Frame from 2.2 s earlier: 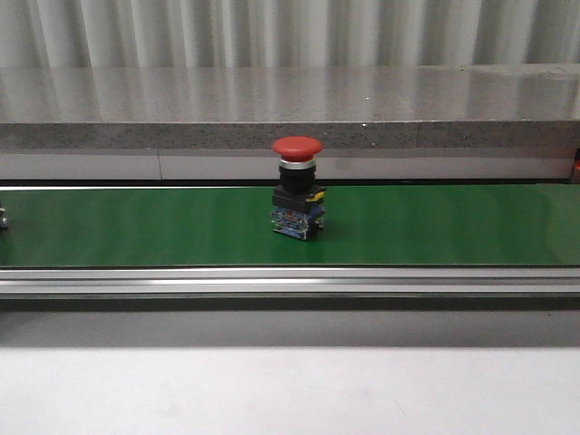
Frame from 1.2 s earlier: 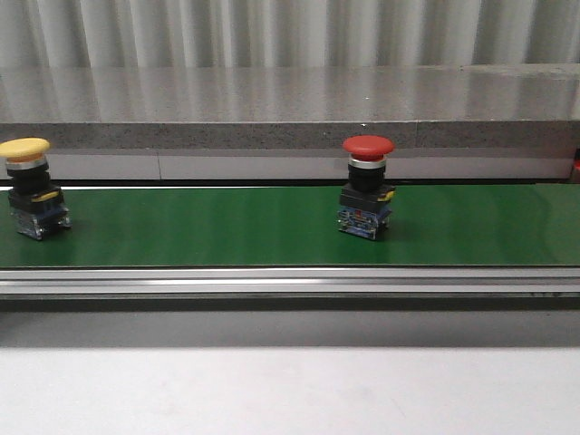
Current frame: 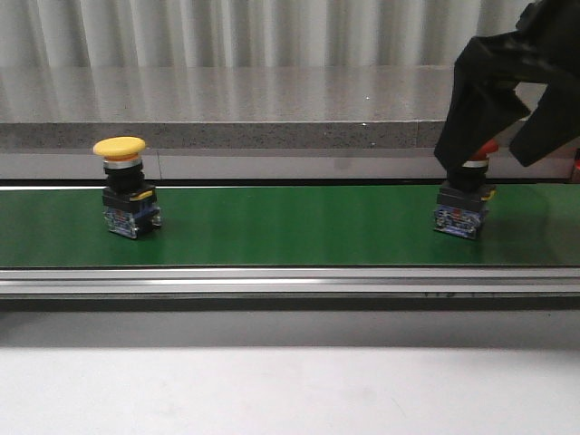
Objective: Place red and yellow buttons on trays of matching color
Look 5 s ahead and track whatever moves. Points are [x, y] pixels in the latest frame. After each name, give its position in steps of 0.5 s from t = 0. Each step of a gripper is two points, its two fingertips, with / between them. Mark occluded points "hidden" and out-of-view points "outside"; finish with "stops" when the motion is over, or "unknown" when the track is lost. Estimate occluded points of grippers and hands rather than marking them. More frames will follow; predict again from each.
red push button: [466, 186] [496, 164] hidden hidden hidden hidden hidden hidden hidden hidden hidden
yellow push button: [128, 188] [165, 188] [201, 187] [238, 187] [274, 186] [311, 186] [346, 185] [382, 185] [420, 185] [461, 185] [498, 185]
robot's right gripper: [454, 151]/[514, 153] [464, 146]/[495, 148] outside outside outside outside outside outside outside outside [519, 140]/[560, 139]

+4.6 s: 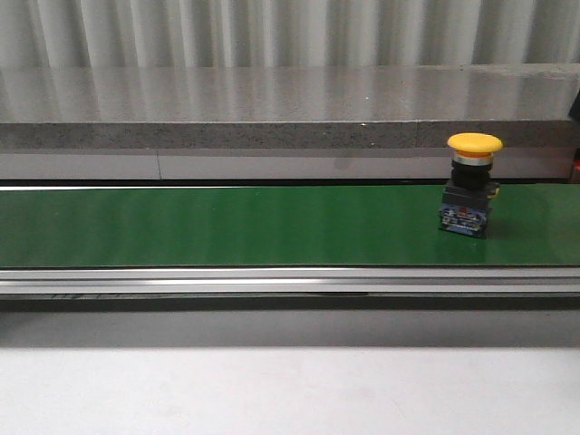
yellow push button: [469, 185] [506, 185] [535, 185] hidden hidden hidden hidden hidden hidden hidden hidden
robot's right gripper: outside [508, 149]/[550, 146] [505, 171]/[532, 170] outside outside outside outside outside outside outside outside

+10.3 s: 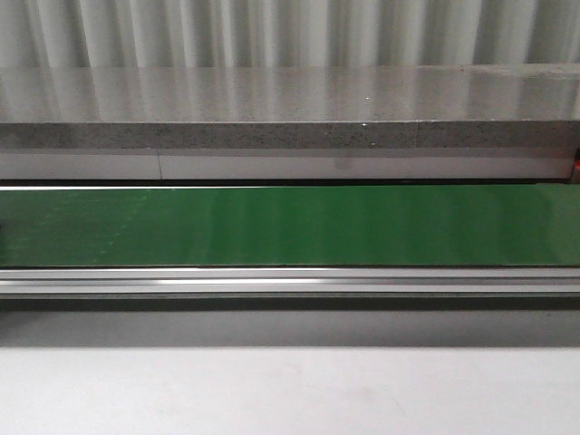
red push button: hidden hidden [37, 187] [67, 187] [104, 187] [139, 186] [174, 186] [211, 186] [247, 185] [284, 185] [319, 185]

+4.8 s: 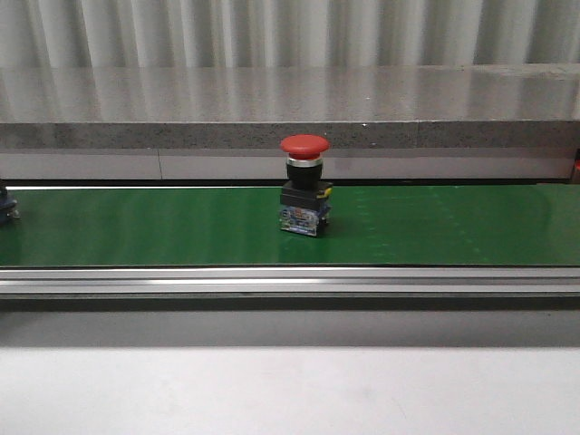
red push button: [305, 185] [339, 185] [376, 185] [414, 184] [451, 184] [489, 183] [522, 122] hidden hidden hidden hidden
yellow push button: [4, 200] [16, 182] [47, 181] [82, 181] [116, 180] [151, 180] [188, 179] [225, 179] [261, 179] [294, 179] [328, 178]
robot's right gripper: outside outside outside outside [503, 148]/[565, 152] [458, 165]/[499, 167] [573, 22]/outside outside outside outside outside

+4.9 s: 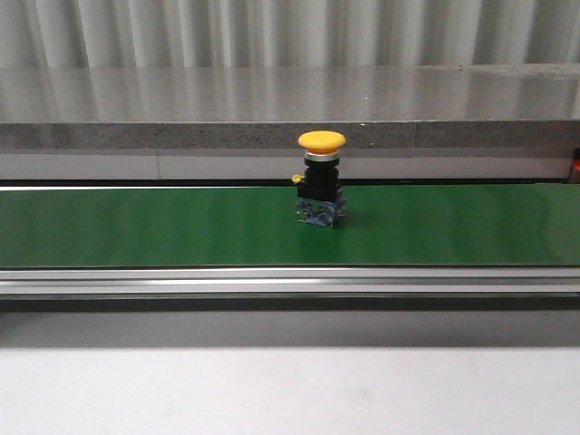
yellow push button: [321, 179] [356, 178] [394, 178] [432, 178] [467, 178] [556, 82] hidden hidden hidden hidden hidden
robot's right gripper: outside outside [537, 30]/outside [434, 131]/[474, 135] [431, 159]/[454, 159] [514, 58]/[543, 63] outside outside stops

